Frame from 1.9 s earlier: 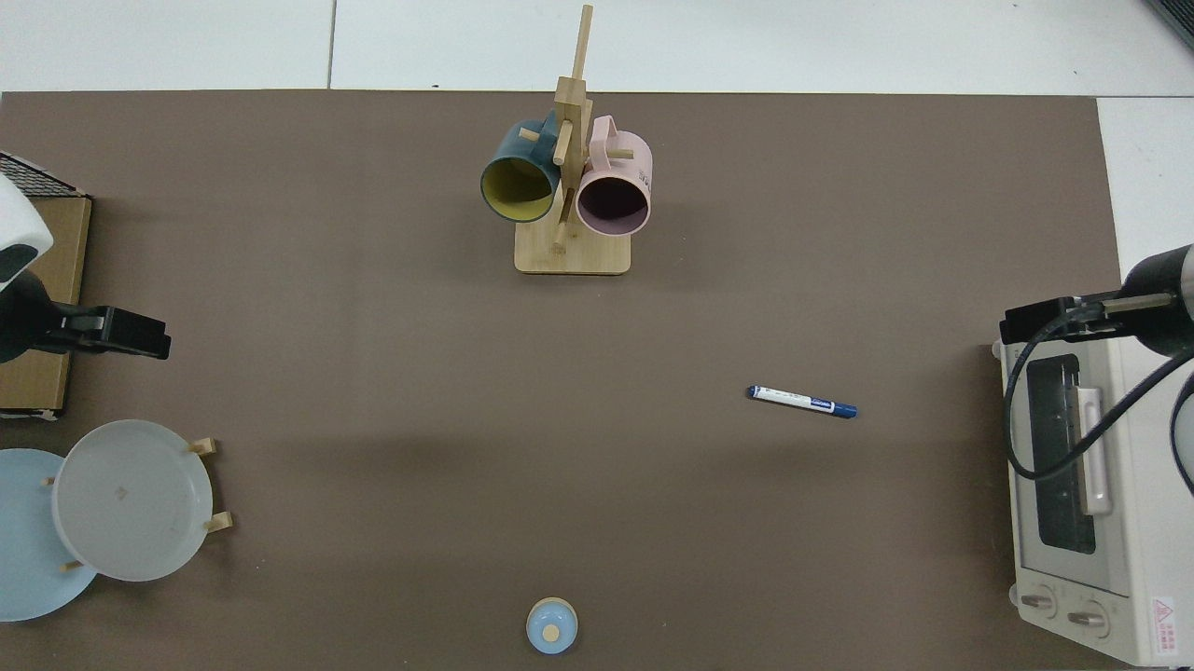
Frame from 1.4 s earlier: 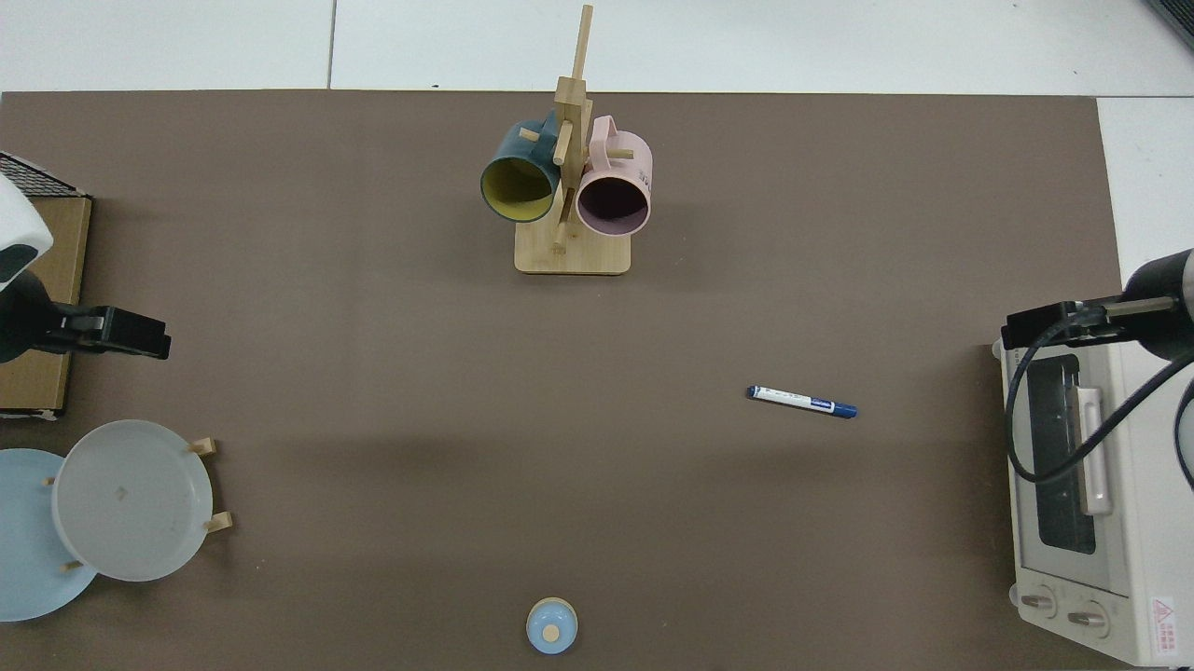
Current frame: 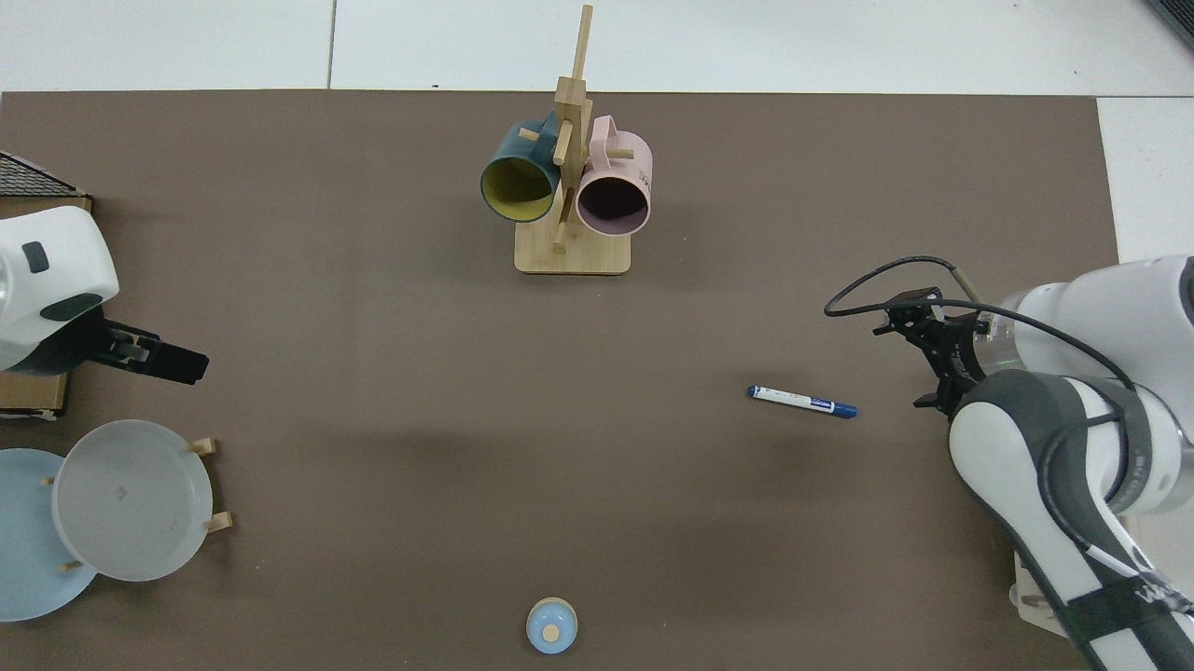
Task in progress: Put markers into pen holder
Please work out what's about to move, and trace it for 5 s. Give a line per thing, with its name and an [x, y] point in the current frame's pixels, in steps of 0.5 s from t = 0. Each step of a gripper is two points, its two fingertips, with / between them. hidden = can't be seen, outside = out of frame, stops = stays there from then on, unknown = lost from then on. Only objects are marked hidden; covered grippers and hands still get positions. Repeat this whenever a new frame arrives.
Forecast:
white marker with blue cap: [802, 401] [802, 401] [802, 401] [802, 401] [802, 403] [789, 416] [730, 408] [633, 389] [513, 374] [475, 373] [466, 382]
robot's left gripper: [200, 368]/[114, 345] [190, 376]/[118, 327] [192, 395]/[135, 336] [188, 391]/[141, 322] [177, 376]/[151, 294] [192, 376]/[177, 290] [250, 383]/[255, 295] [280, 420]/[290, 330] [353, 431]/[355, 334] [391, 405]/[390, 309] [440, 414]/[448, 334]
robot's right gripper: [924, 395]/[883, 331] [855, 426]/[841, 357] [835, 435]/[825, 370] [838, 447]/[827, 385] [831, 425]/[826, 401] [826, 419]/[822, 408] [763, 407]/[759, 395] [668, 401]/[665, 386] [542, 400]/[544, 384] [516, 391]/[519, 374] [506, 401]/[509, 385]

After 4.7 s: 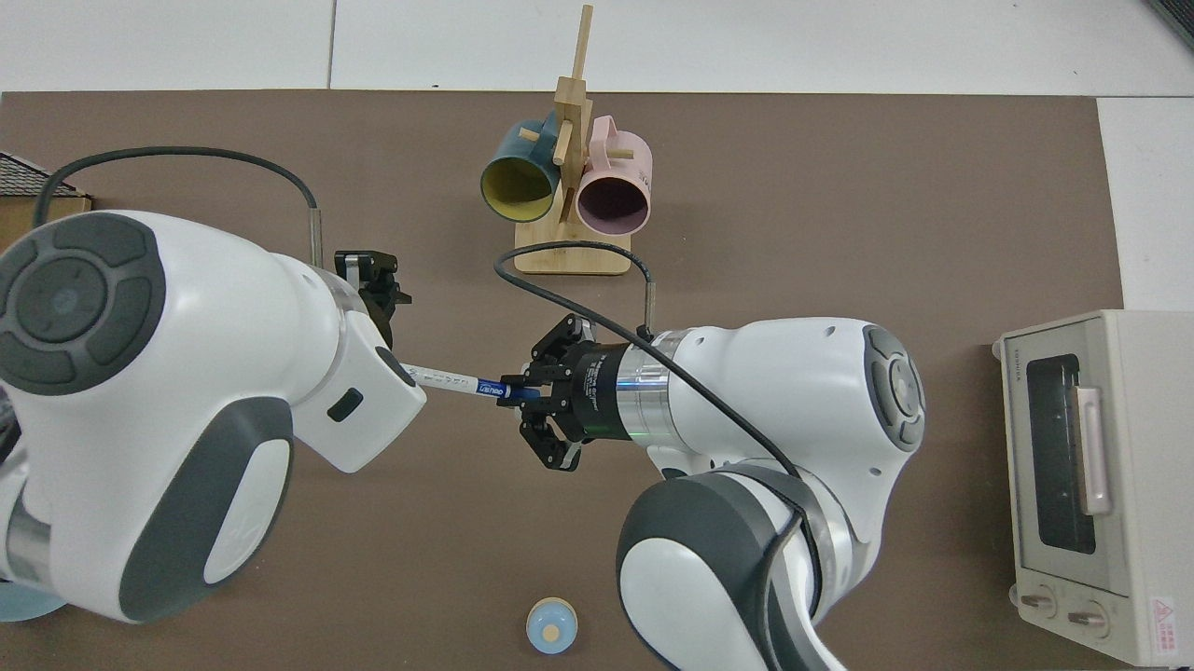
white marker with blue cap: [465, 382] [466, 382] [460, 381] [420, 373] [166, 337] hidden hidden hidden hidden hidden hidden
robot's left gripper: [399, 400]/[402, 304] [442, 402]/[447, 352] [441, 391]/[443, 373] [349, 368]/[350, 350] [102, 336]/[98, 319] outside outside outside outside outside outside
robot's right gripper: [504, 402]/[507, 386] [507, 400]/[510, 384] [506, 402]/[508, 386] [560, 427]/[561, 356] [735, 435]/[681, 366] [917, 371]/[831, 361] [1015, 324]/[924, 332] [1065, 332]/[969, 336] [1092, 327]/[995, 336] stops

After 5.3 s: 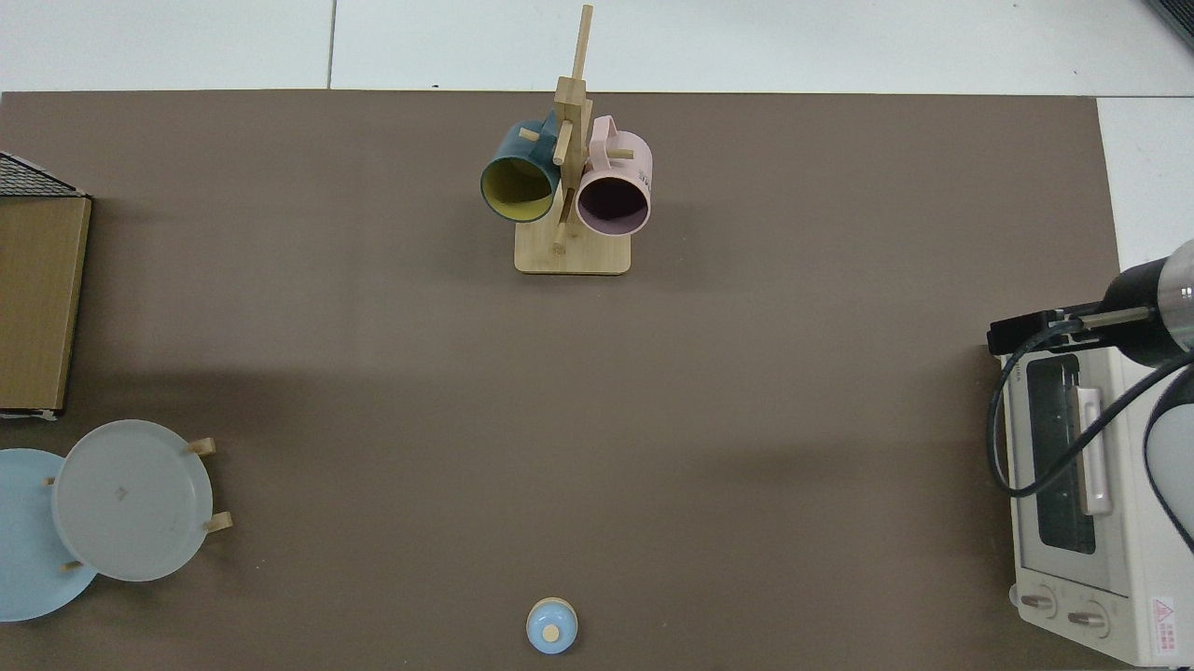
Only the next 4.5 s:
robot's left gripper: outside outside outside outside [124, 300]/[68, 231] [221, 315]/[144, 279] [227, 322]/[138, 303] [172, 341]/[79, 331] [185, 331]/[95, 314] [183, 322]/[92, 305]
robot's right gripper: [1090, 333]/[995, 343] [1082, 343]/[988, 354] [1087, 347]/[992, 357] [1107, 344]/[1012, 351] [1116, 336]/[1021, 342] stops

